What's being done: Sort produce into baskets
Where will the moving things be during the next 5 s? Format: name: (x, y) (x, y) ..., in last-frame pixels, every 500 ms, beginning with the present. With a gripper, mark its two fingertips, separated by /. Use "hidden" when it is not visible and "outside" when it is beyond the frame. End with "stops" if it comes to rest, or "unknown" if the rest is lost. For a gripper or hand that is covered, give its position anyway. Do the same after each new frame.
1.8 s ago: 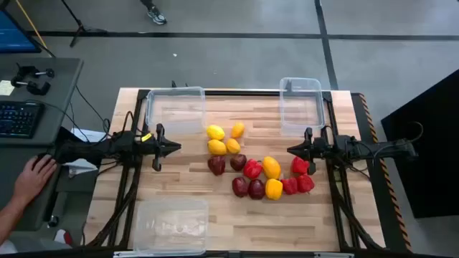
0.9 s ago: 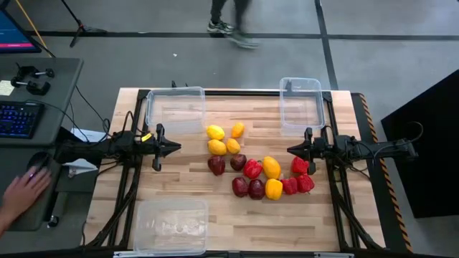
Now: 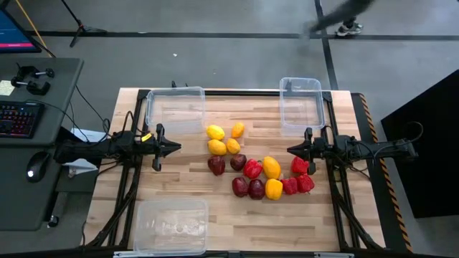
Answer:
dark red apple: (217, 165) (217, 165) (217, 165) (217, 165) (217, 165) (217, 165) (219, 165) (221, 165) (218, 162) (198, 143) (178, 124)
robot's left gripper: (181, 146)/(181, 147) (181, 146)/(181, 147) (159, 115)/(158, 115) (206, 117)/(206, 118) (230, 134)/(231, 137) (216, 148)/(213, 163) (221, 157)/(212, 169) (223, 160)/(213, 170) (225, 158)/(217, 169) (224, 149)/(220, 158) (193, 100)/(196, 110)

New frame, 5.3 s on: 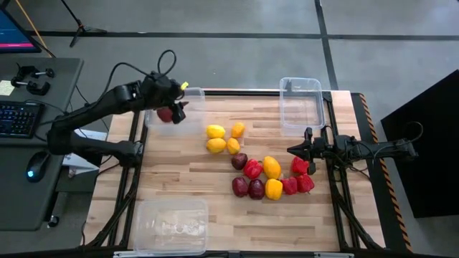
dark red apple: (240, 187) (240, 187) (240, 187) (240, 187) (240, 187) (240, 185) (240, 182) (240, 178) (243, 165) (217, 127) (184, 99)
robot's left gripper: (182, 93)/(187, 101) (200, 89)/(204, 98) (229, 124)/(230, 140) (235, 155)/(227, 173) (243, 184)/(229, 198) (248, 184)/(236, 196) (245, 178)/(233, 190) (245, 171)/(235, 185) (245, 167)/(240, 178) (211, 114)/(212, 128) (169, 90)/(178, 98)

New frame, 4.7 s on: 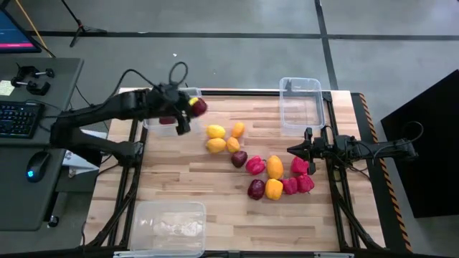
dark red apple: (198, 107) (174, 94) (186, 113) (184, 120) hidden (184, 123) stops
robot's left gripper: (192, 101)/(196, 112) (169, 94)/(178, 102) (170, 96)/(181, 106) (182, 92)/(191, 101) (214, 124)/(215, 132) (212, 96)/(216, 104) (203, 91)/(201, 103) (170, 100)/(162, 115) (168, 100)/(159, 115) (169, 101)/(160, 115) (171, 103)/(163, 116)
robot's right gripper: (287, 150)/(287, 150) (287, 150)/(287, 150) (287, 150)/(287, 150) (287, 150)/(287, 150) (287, 150)/(287, 150) (306, 118)/(306, 118) (274, 115)/(274, 115) (232, 138)/(232, 138) (235, 153)/(248, 146) (233, 153)/(250, 154) (232, 159)/(248, 160)

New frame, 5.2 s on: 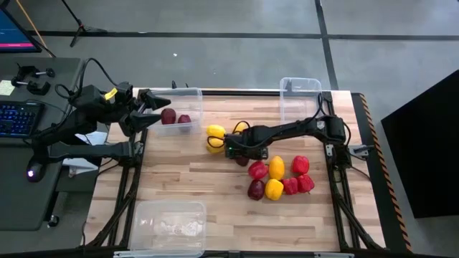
dark red apple: (242, 158) (222, 132) (203, 107) (195, 106) (184, 105) (186, 110) (191, 122) stops
yellow bell pepper: (274, 189) (274, 189) (274, 189) (274, 189) (274, 189) (274, 189) (274, 189) (274, 189) (274, 189) (274, 189) (283, 189)
robot's left gripper: (171, 102)/(164, 116) (155, 94)/(145, 111) (150, 87)/(139, 104) (148, 82)/(138, 98) (151, 82)/(142, 97) stops
robot's right gripper: (235, 157)/(249, 158) (239, 149)/(248, 146) (193, 103)/(199, 103) (192, 104)/(197, 106) (177, 106)/(184, 105) (176, 101)/(184, 100) (177, 96)/(187, 95) (217, 122)/(228, 109) (253, 170)/(263, 156) (248, 191)/(264, 188) (250, 192)/(267, 193)

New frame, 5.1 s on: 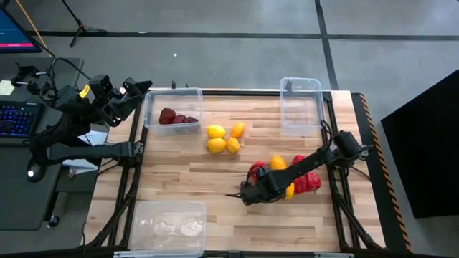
dark red apple: hidden hidden (201, 109) (194, 102) (186, 98) (185, 102) (188, 110) (191, 111) stops
robot's left gripper: (153, 83)/(144, 96) (153, 81)/(145, 95) (158, 82)/(151, 96) (168, 83)/(163, 95) (170, 81)/(164, 93) (170, 81)/(164, 93) (174, 87)/(167, 98) (209, 126)/(209, 135) (210, 134)/(216, 149) (217, 134)/(222, 149) (214, 140)/(217, 154)
robot's right gripper: (249, 191)/(266, 192) (244, 177)/(254, 172) (193, 109)/(200, 104) (187, 102)/(193, 99) (177, 100)/(186, 95) (176, 100)/(187, 97) (186, 92)/(196, 87) (228, 107)/(239, 93) (272, 108)/(288, 100) (276, 123)/(291, 114) (275, 122)/(290, 113)

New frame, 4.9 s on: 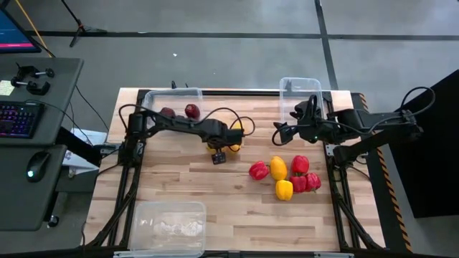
yellow lemon: (216, 145) (237, 137) (258, 128) (274, 117) (288, 105) (292, 104) hidden hidden hidden hidden hidden
robot's left gripper: (215, 138)/(218, 154) (221, 133)/(223, 145) (253, 113)/(257, 126) (279, 112)/(284, 124) (294, 100)/(299, 111) (292, 99)/(298, 110) (291, 99)/(298, 110) (291, 96)/(299, 112) (276, 98)/(283, 116) (254, 122)/(256, 141) (198, 124)/(206, 139)
robot's right gripper: (275, 123)/(290, 114) (274, 117)/(288, 109) (287, 101)/(297, 94) (291, 94)/(303, 88) (285, 97)/(297, 91) (287, 89)/(299, 85) (284, 90)/(296, 86) (283, 88)/(296, 83) (291, 84)/(304, 78) (272, 103)/(284, 93) (243, 132)/(252, 119)

